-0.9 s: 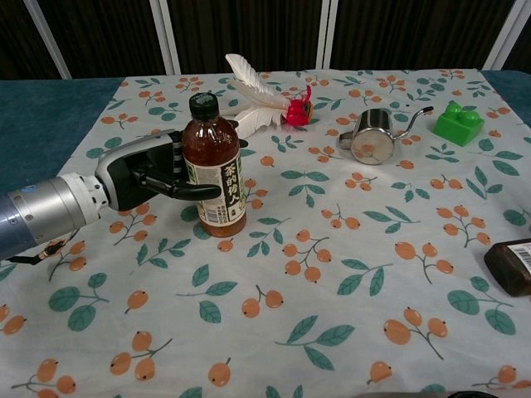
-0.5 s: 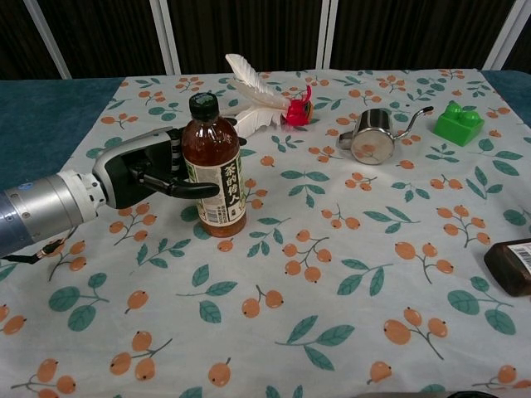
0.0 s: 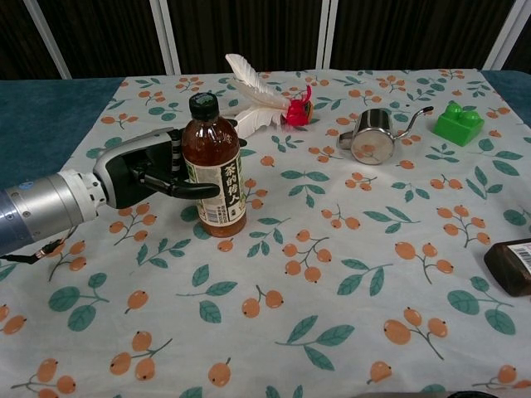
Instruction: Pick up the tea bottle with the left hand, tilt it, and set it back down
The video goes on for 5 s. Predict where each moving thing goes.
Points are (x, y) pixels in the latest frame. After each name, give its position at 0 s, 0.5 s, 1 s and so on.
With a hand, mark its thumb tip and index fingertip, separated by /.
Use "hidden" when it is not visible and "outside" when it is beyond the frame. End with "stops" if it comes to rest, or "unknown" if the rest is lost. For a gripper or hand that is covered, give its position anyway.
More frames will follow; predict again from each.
tea bottle: (214, 170) (214, 170) (214, 170) (216, 160) (220, 120) (217, 95) (234, 69) (234, 53) (222, 84) (212, 123) (226, 90)
five-fingered robot hand: (219, 190)/(236, 122) (223, 187)/(240, 124) (226, 182)/(247, 135) (229, 173)/(252, 141) (232, 142)/(257, 101) (222, 115)/(250, 65) (237, 47)/(262, 22) (211, 12)/(246, 6) (229, 80)/(258, 45) (213, 147)/(249, 92) (237, 113)/(270, 61)

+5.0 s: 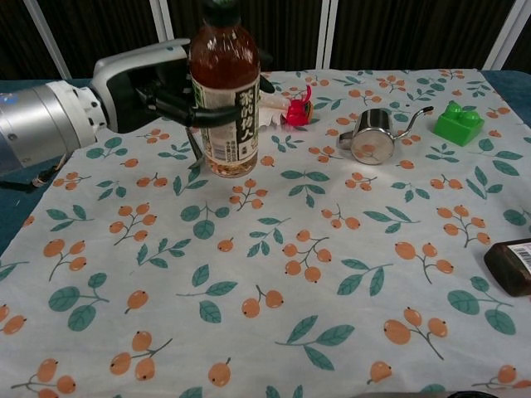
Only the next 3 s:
tea bottle: (227, 90) (212, 103) (207, 155) (203, 161) (200, 170) stops
five-fingered robot hand: (238, 114)/(271, 60) (222, 106)/(255, 73) (218, 165)/(245, 127) (214, 174)/(238, 130) (199, 193)/(220, 128) (149, 188)/(168, 107) outside

